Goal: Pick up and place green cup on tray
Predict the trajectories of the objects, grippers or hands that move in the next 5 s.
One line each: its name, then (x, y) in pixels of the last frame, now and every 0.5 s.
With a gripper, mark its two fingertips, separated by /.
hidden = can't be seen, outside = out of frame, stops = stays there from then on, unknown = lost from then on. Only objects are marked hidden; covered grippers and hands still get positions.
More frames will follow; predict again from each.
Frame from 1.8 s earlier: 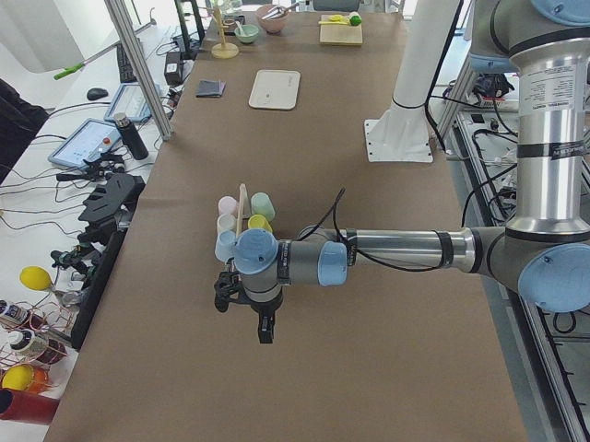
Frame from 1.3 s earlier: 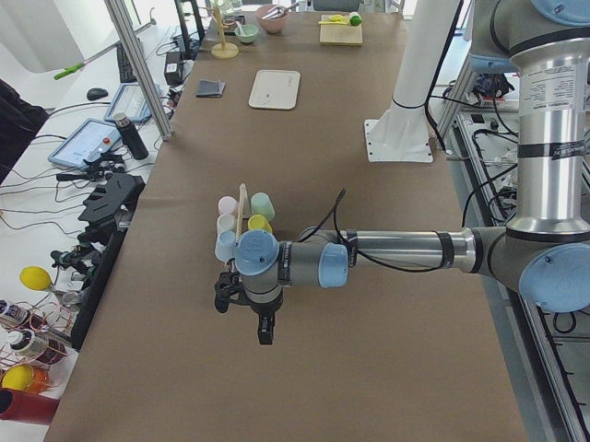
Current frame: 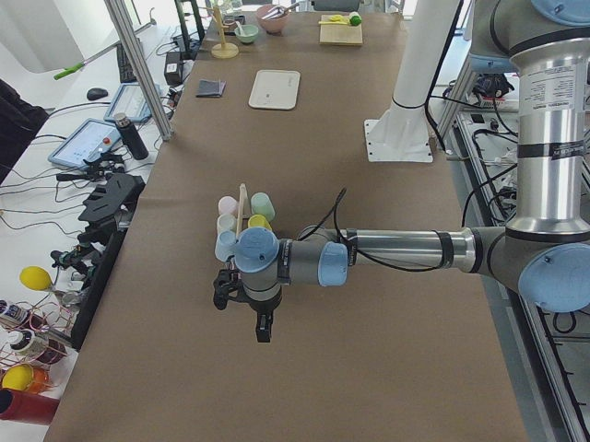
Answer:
robot's left gripper: (267, 335)/(271, 301) (267, 334)/(271, 301) (267, 334)/(271, 301) (267, 334)/(271, 301) (266, 333)/(270, 300) (280, 324)/(284, 291) (293, 304)/(298, 273) (294, 272)/(304, 245) (306, 245)/(318, 221) (299, 204)/(315, 187) (296, 186)/(315, 173)
robot's right gripper: (313, 5)/outside (314, 7)/(312, 0) (315, 7)/(314, 1) (315, 8)/(313, 2) (313, 10)/(311, 4) (300, 23)/(301, 18) (285, 43)/(287, 38) (280, 62)/(280, 56) (271, 73)/(271, 68) (271, 75)/(271, 72) (272, 74)/(272, 72)

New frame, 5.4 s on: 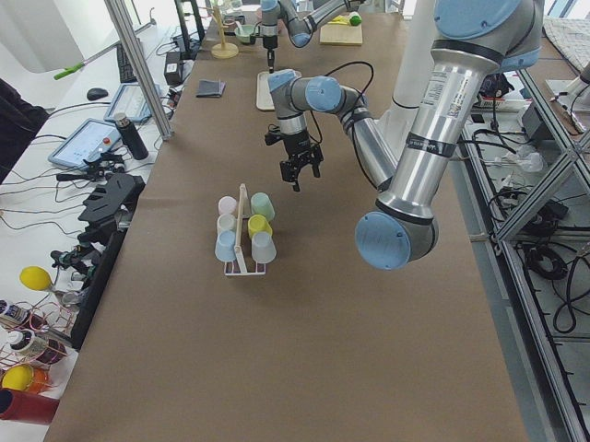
cream rectangular tray: (279, 90) (278, 93) (272, 107) (273, 123) (277, 137) stops
robot's left gripper: (298, 191)/(317, 178) (282, 189)/(304, 182) (294, 183)/(317, 184) (304, 187)/(328, 195) (299, 182)/(318, 199) (293, 183)/(308, 203) (287, 186)/(299, 206) (283, 187)/(294, 207) (278, 195)/(290, 214) (275, 194)/(286, 213) (274, 192)/(283, 210)
robot's right gripper: (272, 74)/(272, 73) (272, 74)/(272, 74) (267, 86)/(268, 86) (270, 110)/(271, 110) (272, 115)/(272, 114) (272, 116)/(272, 115) (272, 116)/(273, 115) (266, 109)/(267, 103) (259, 85)/(260, 78) (267, 51)/(264, 43) (288, 21)/(285, 13)

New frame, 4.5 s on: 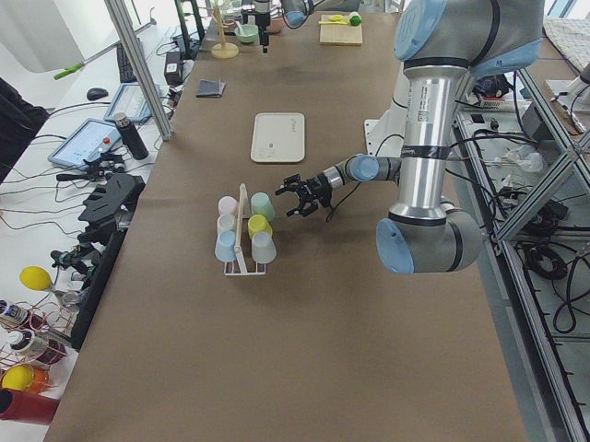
robot's left gripper: (275, 195)/(286, 214) (274, 192)/(283, 210) (270, 195)/(279, 213) (267, 199)/(277, 216) (263, 200)/(273, 218) (259, 198)/(269, 217) (256, 196)/(266, 215) (253, 198)/(263, 217) (253, 204)/(260, 218) (253, 203)/(259, 216) (252, 193)/(258, 207)
robot's right gripper: (266, 54)/(263, 46) (286, 23)/(283, 16) (301, 12)/(301, 4) stops

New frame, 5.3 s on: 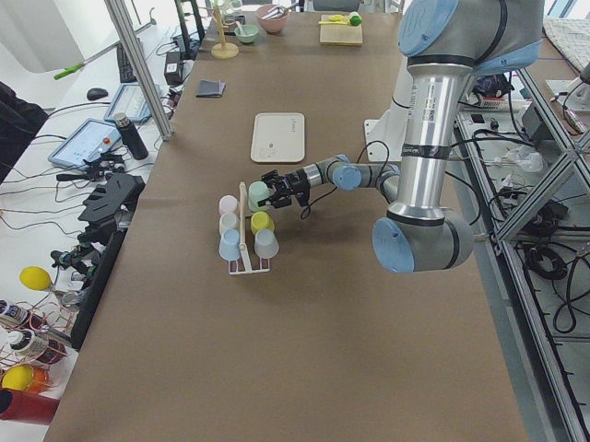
pale green cup: (259, 196) (260, 191) (261, 185) (262, 180) (266, 171) (271, 162) (276, 155) (278, 160) (280, 166) (281, 156) (281, 138)
robot's left gripper: (252, 190)/(258, 204) (251, 190)/(257, 204) (252, 183)/(258, 198) (255, 174)/(260, 190) (261, 163)/(266, 181) (265, 158)/(270, 176) (266, 147)/(272, 165) (262, 153)/(271, 170) (266, 161)/(278, 173) (272, 155)/(284, 163) (270, 135)/(283, 141)

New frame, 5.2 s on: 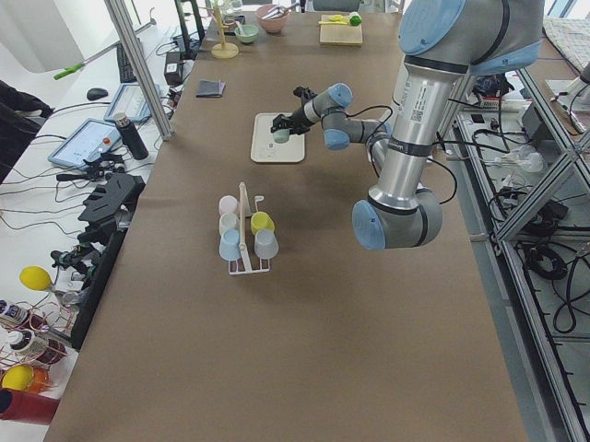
pale green cup: (281, 133) (283, 123) (282, 117) (278, 117) (273, 116) (270, 117) (271, 119) (271, 122) (272, 125) (273, 129) (274, 133)
robot's left gripper: (272, 131)/(284, 136) (277, 124)/(289, 123) (277, 121)/(289, 117) (273, 120)/(284, 115) (266, 117)/(277, 112) (265, 122)/(276, 116) (265, 123)/(276, 117) (265, 126)/(276, 120) (265, 127)/(276, 121) (264, 128)/(279, 120) (264, 124)/(280, 114)

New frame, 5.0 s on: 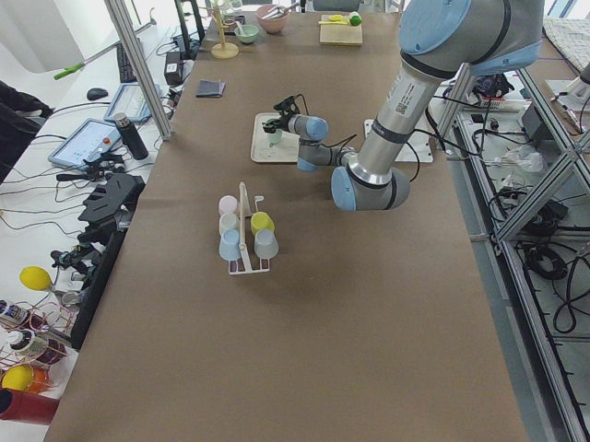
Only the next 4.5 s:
robot's left gripper: (264, 124)/(280, 114) (262, 116)/(278, 106) (253, 104)/(270, 93) (251, 97)/(268, 85) (245, 119)/(263, 108) (227, 145)/(246, 132) (214, 192)/(231, 171) (235, 253)/(245, 222) (259, 314)/(267, 280) (275, 355)/(281, 319)

